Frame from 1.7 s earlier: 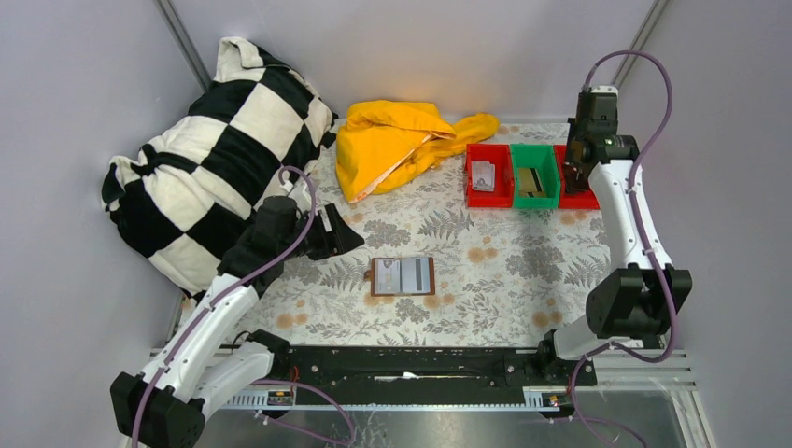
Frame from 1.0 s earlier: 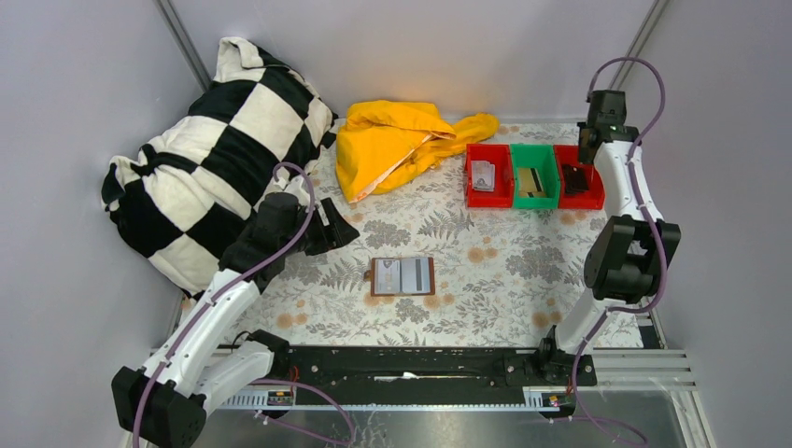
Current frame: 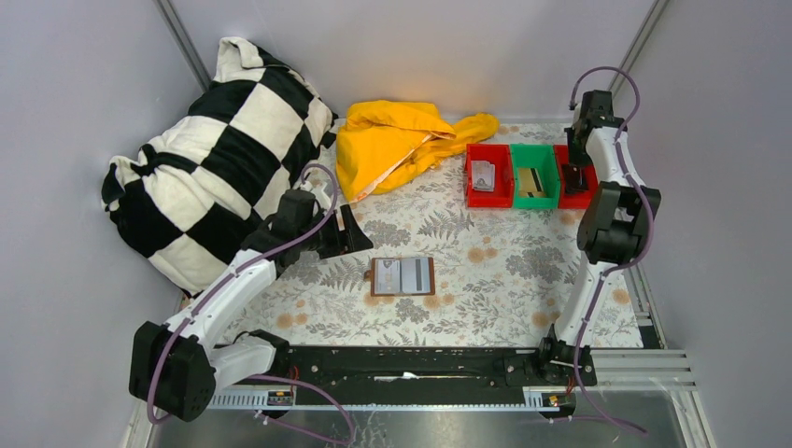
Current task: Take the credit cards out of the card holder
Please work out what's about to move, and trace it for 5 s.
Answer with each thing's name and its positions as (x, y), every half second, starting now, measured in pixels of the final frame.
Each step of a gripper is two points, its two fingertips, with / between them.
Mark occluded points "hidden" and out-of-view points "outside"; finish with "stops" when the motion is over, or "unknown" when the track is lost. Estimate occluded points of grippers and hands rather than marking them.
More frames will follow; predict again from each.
robot's left gripper: (352, 249)/(372, 244) (358, 253)/(377, 248) (363, 250)/(381, 246) (379, 266)/(398, 260) (384, 270)/(396, 265) (381, 271)/(386, 269) (388, 270)/(391, 268) (372, 275)/(378, 273) (369, 269)/(376, 267) (377, 274)/(383, 272) (380, 274)/(386, 272)
robot's right gripper: (581, 166)/(581, 166) (579, 166)/(591, 165) (561, 151)/(583, 153) (437, 235)/(455, 235) (418, 258)/(426, 260) (403, 270)/(410, 272) (398, 273)/(406, 276) stops

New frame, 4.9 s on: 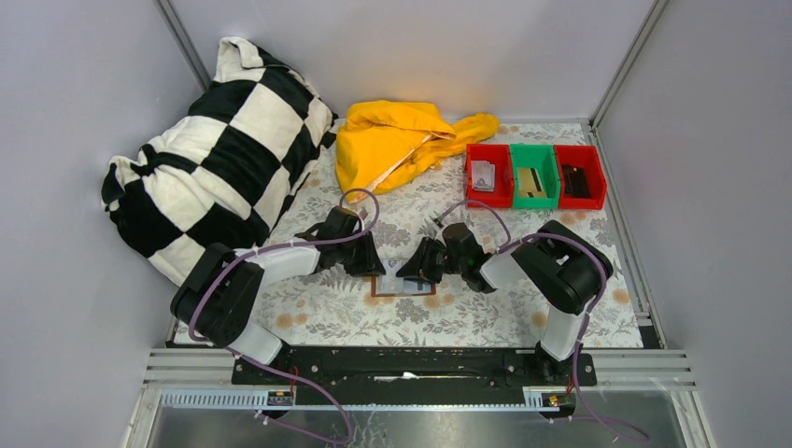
silver credit card: (391, 276) (393, 277) (399, 280) (406, 280) (400, 280) (399, 281) (403, 281) (412, 283) (442, 253) (501, 170) (488, 174)
robot's left gripper: (380, 274)/(386, 272) (382, 273)/(386, 272) (384, 273)/(387, 271) (384, 274)/(388, 272) (385, 272)/(392, 270) (387, 279)/(393, 277) (387, 278)/(393, 275) (386, 277)/(392, 274) (371, 267)/(384, 262) (375, 240)/(390, 236) (372, 247)/(388, 244)
robot's right gripper: (397, 274)/(401, 276) (402, 279)/(402, 279) (408, 280)/(408, 280) (417, 284)/(417, 284) (404, 282)/(404, 282) (404, 282)/(404, 282) (408, 284)/(408, 284) (416, 285)/(416, 285) (448, 254)/(448, 254) (509, 168)/(509, 168) (491, 169)/(491, 169)

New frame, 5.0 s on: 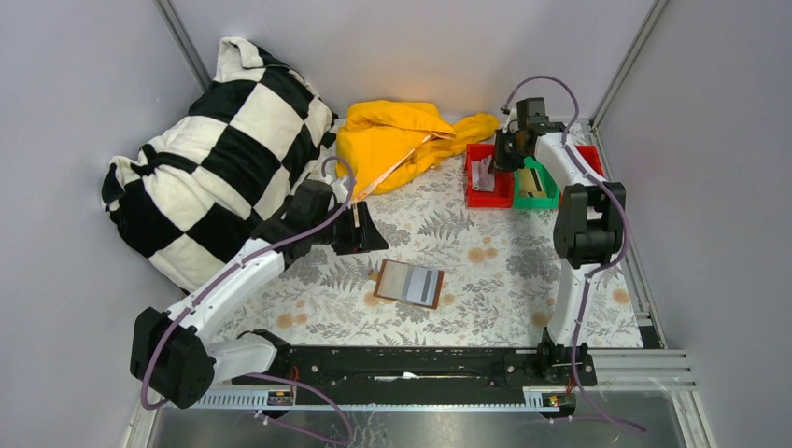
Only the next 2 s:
robot's left gripper: (371, 248)/(388, 245) (368, 252)/(385, 249) (336, 206)/(358, 206) (325, 223)/(348, 222) (315, 213)/(343, 213)
robot's right gripper: (489, 170)/(491, 170) (485, 146)/(516, 150) (493, 183)/(528, 185) (495, 203)/(528, 206) (499, 202)/(531, 208)

